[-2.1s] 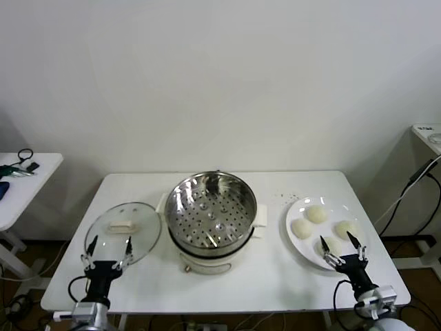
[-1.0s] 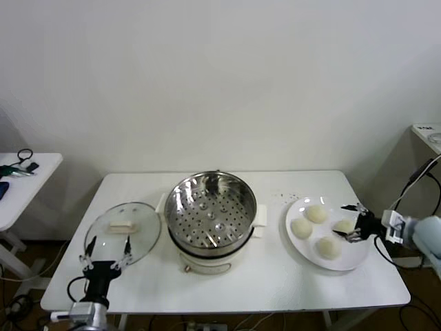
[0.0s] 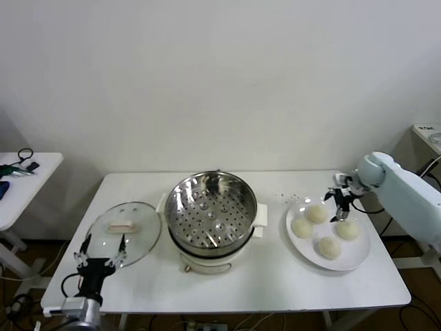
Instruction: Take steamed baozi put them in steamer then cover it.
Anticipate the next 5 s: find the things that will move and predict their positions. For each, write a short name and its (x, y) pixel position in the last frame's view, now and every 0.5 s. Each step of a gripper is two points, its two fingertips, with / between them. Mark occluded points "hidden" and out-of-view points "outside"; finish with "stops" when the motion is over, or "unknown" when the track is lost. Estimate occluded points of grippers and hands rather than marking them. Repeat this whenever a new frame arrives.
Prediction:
white baozi: (317, 214) (317, 214) (316, 214) (316, 212) (318, 205) (301, 179) (261, 164) (223, 175) (209, 191) (212, 196) (212, 196)
robot's left gripper: (89, 234)/(122, 234) (89, 235)/(121, 234) (88, 236)/(120, 235) (86, 237)/(118, 237) (85, 238)/(117, 237) (86, 239)/(119, 238) (91, 240)/(123, 240) (90, 243)/(122, 242) (86, 247)/(118, 245) stops
robot's right gripper: (326, 203)/(331, 224) (322, 204)/(328, 225) (317, 205)/(324, 225) (317, 206)/(323, 224) (317, 196)/(324, 214) (291, 166)/(305, 183) (240, 159)/(262, 168) (206, 179)/(229, 182) (201, 192)/(223, 194) (203, 194)/(228, 196) (208, 180)/(233, 185)

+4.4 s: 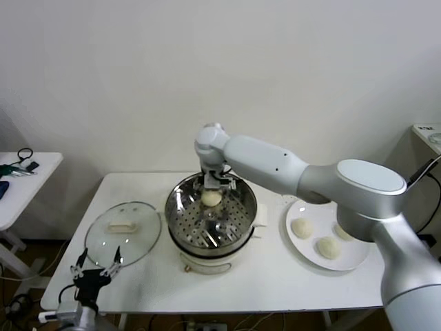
white baozi: (302, 228) (302, 228) (302, 228) (302, 228) (302, 228) (302, 228) (302, 228) (300, 218) (289, 191) (248, 158) (206, 170)
robot's left gripper: (85, 248)/(117, 246) (85, 248)/(117, 245) (88, 243)/(119, 241) (89, 242)/(120, 239) (87, 243)/(118, 240) (86, 246)/(117, 243) (86, 247)/(117, 244) (84, 248)/(116, 245) (90, 248)/(122, 245) (100, 247)/(131, 247) (102, 249)/(133, 249)
robot's right gripper: (203, 195)/(227, 196) (204, 184)/(229, 188) (244, 170)/(264, 187) (290, 193)/(299, 216) (304, 212)/(310, 235) (305, 219)/(310, 241) (303, 220)/(308, 240) (303, 216)/(307, 234) (290, 176)/(292, 194) (240, 146)/(242, 165) (203, 167)/(207, 187)

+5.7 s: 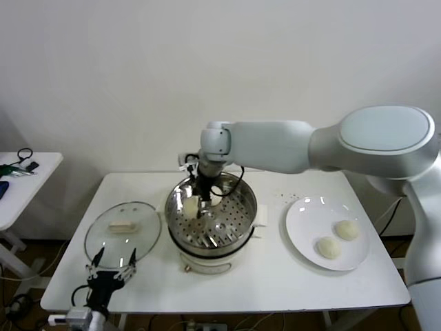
white baozi: (193, 207) (192, 217) stops
white baozi: (329, 248) (329, 248) (329, 248) (329, 248) (329, 248) (329, 248) (329, 248) (328, 248) (328, 245) (304, 213) (274, 174)
robot's left gripper: (102, 247)/(133, 248) (103, 248)/(133, 249) (100, 251)/(131, 251) (101, 252)/(132, 252) (96, 256)/(127, 255) (94, 260)/(126, 259) stops
robot's right gripper: (196, 201)/(200, 221) (195, 207)/(200, 229) (203, 194)/(209, 217) (247, 183)/(256, 206) (297, 199)/(308, 223) (321, 227)/(333, 251) (327, 235)/(338, 259) (327, 238)/(337, 260) (327, 237)/(337, 257) (308, 204)/(323, 221) (259, 170)/(281, 181)

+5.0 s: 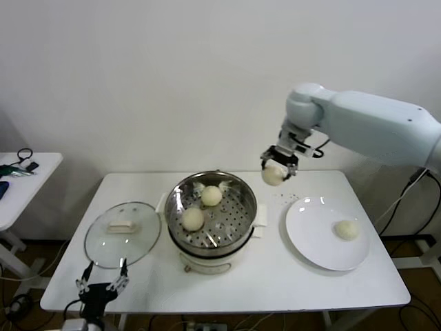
white baozi: (274, 174) (229, 192) (223, 221) (222, 232) stops
robot's left gripper: (92, 261)/(124, 258) (90, 260)/(123, 258) (91, 260)/(123, 260) (91, 261)/(123, 261) (92, 263)/(124, 263) (97, 262)/(128, 263) (94, 261)/(127, 262) (94, 265)/(127, 265) (96, 266)/(129, 266) stops
robot's right gripper: (259, 170)/(281, 181) (218, 195)/(243, 198) (212, 224)/(237, 223) (211, 236)/(239, 233) (211, 217)/(239, 216) (246, 179)/(270, 193) (302, 185)/(314, 208) (334, 207)/(341, 231) (348, 213)/(354, 236) (347, 219)/(354, 241) (347, 222)/(354, 242)

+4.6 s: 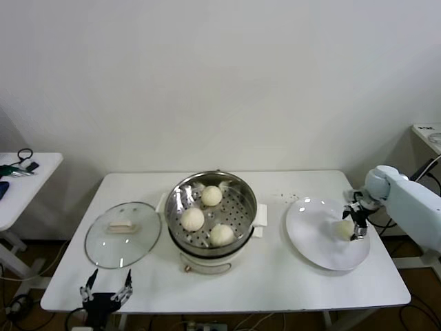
white baozi: (347, 230) (347, 230) (346, 222) (309, 179) (258, 159) (234, 180) (232, 199) (234, 208) stops
robot's left gripper: (96, 269)/(129, 268) (96, 269)/(129, 269) (97, 271)/(129, 270) (107, 268)/(139, 268) (115, 266)/(147, 266) (121, 263)/(152, 263) (117, 257)/(147, 257) (116, 254)/(146, 254) (114, 252)/(145, 252) (111, 250)/(142, 250) (104, 246)/(136, 246)
robot's right gripper: (346, 220)/(353, 242) (347, 222)/(354, 241) (344, 214)/(350, 233) (308, 172)/(312, 190) (258, 152)/(261, 171) (232, 172)/(237, 192) (234, 192)/(239, 211) (236, 199)/(242, 218) (236, 193)/(242, 214) (234, 170)/(240, 193) (243, 148)/(243, 174)

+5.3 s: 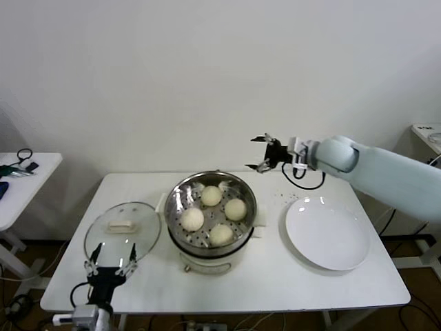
glass lid with white handle: (123, 235) (123, 235) (123, 235) (123, 235) (123, 235) (123, 235) (123, 235) (120, 234) (111, 229) (98, 221) (90, 217)
robot's left gripper: (100, 243)/(133, 243) (96, 238)/(129, 242) (89, 230)/(121, 239) (105, 220)/(119, 238) (121, 215)/(126, 232) (118, 211)/(121, 228) (117, 204)/(120, 221) (118, 202)/(121, 215) (114, 206)/(115, 209) (98, 198)/(99, 199) (84, 181)/(85, 182)
robot's right gripper: (254, 142)/(247, 166) (281, 139)/(264, 159) (304, 160)/(282, 174) (324, 184)/(300, 194) (331, 197)/(307, 206) (334, 204)/(309, 212) (334, 207)/(309, 216) (330, 211)/(306, 220) (329, 210)/(305, 219) (328, 206)/(304, 216) (324, 205)/(301, 215)

